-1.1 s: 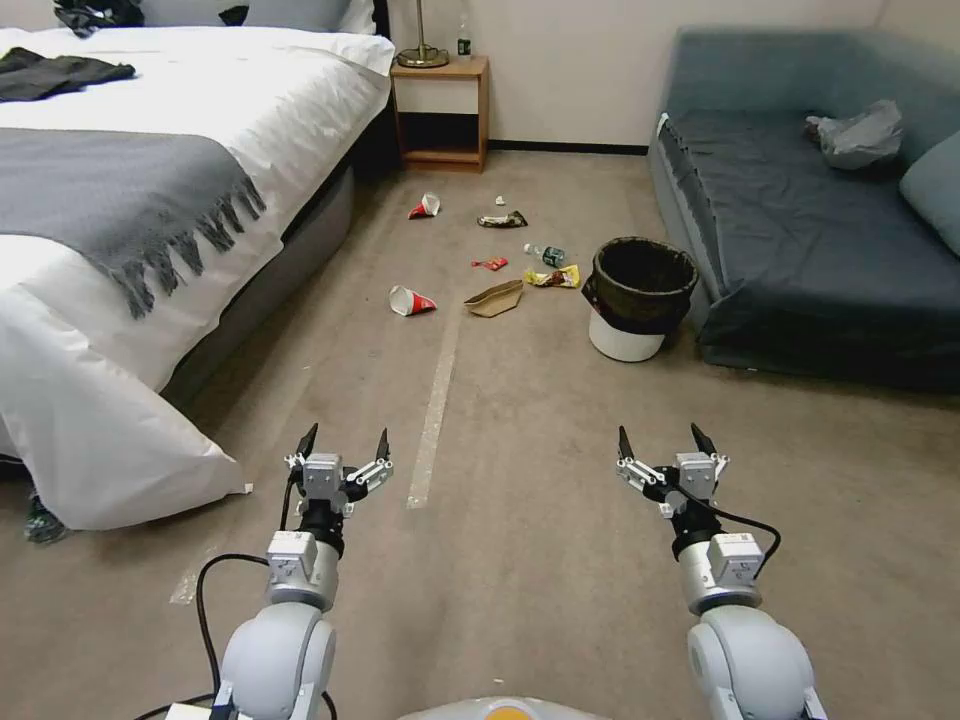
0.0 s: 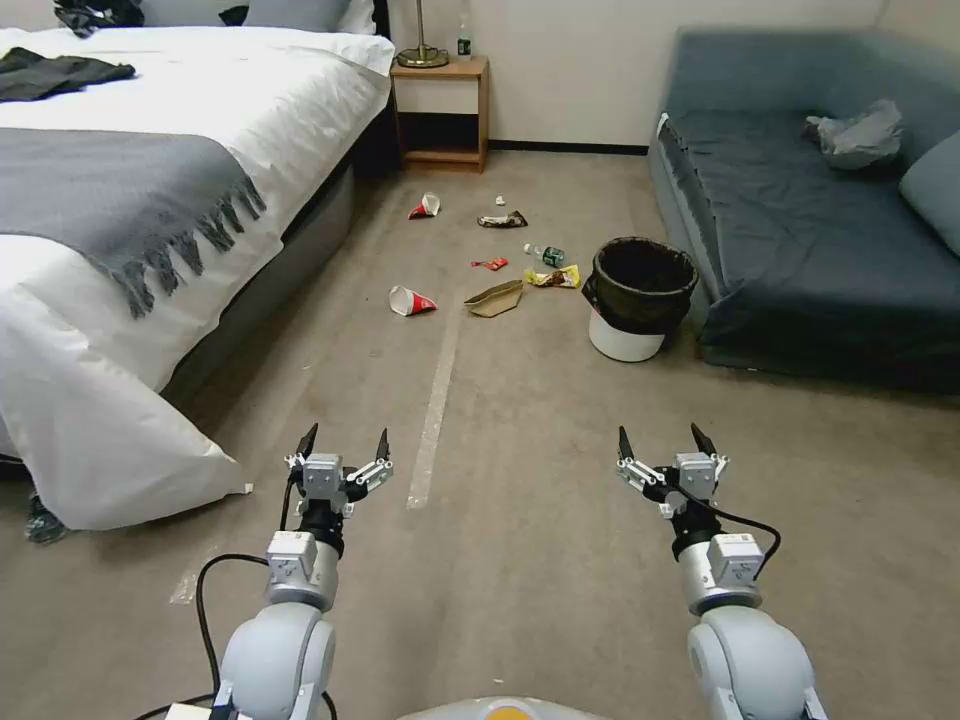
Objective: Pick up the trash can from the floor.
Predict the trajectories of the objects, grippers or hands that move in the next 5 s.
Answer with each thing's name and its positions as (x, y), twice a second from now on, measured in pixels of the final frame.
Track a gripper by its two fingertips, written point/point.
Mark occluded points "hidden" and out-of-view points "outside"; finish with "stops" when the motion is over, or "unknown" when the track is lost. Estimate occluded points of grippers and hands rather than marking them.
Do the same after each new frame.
white trash can with black liner: (638, 299) (638, 299) (638, 299) (628, 297) (572, 290) (488, 286) (456, 285) (455, 293) (454, 308) (452, 339) (450, 375)
left gripper: (317, 423)/(386, 428) (259, 412)/(332, 407) (215, 404)/(291, 390) stops
right gripper: (621, 425)/(691, 423) (668, 454)/(749, 461) (706, 477)/(795, 490) (705, 476)/(794, 488) (706, 473)/(794, 485) (705, 471)/(792, 483) (709, 470)/(797, 482) stops

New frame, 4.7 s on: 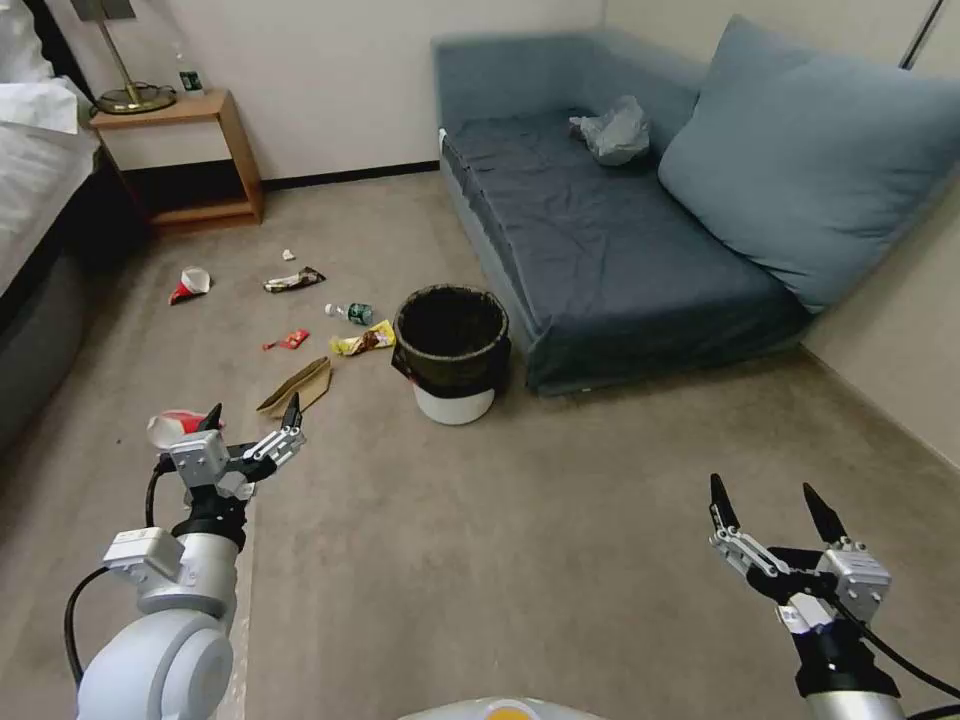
white trash can with black liner: (451, 353) (448, 390) (444, 430) (440, 464) (441, 468) (441, 468) (441, 468) (444, 470) (451, 475) (444, 466) (437, 456)
left gripper: (221, 402)/(297, 391) (221, 404)/(297, 393) (222, 406)/(297, 394) (224, 403)/(299, 392) (261, 410)/(330, 403) (323, 431)/(380, 433) (349, 451)/(400, 458) (367, 469)/(405, 476) (374, 483)/(386, 484) (361, 473)/(374, 475) (349, 464)/(362, 466)

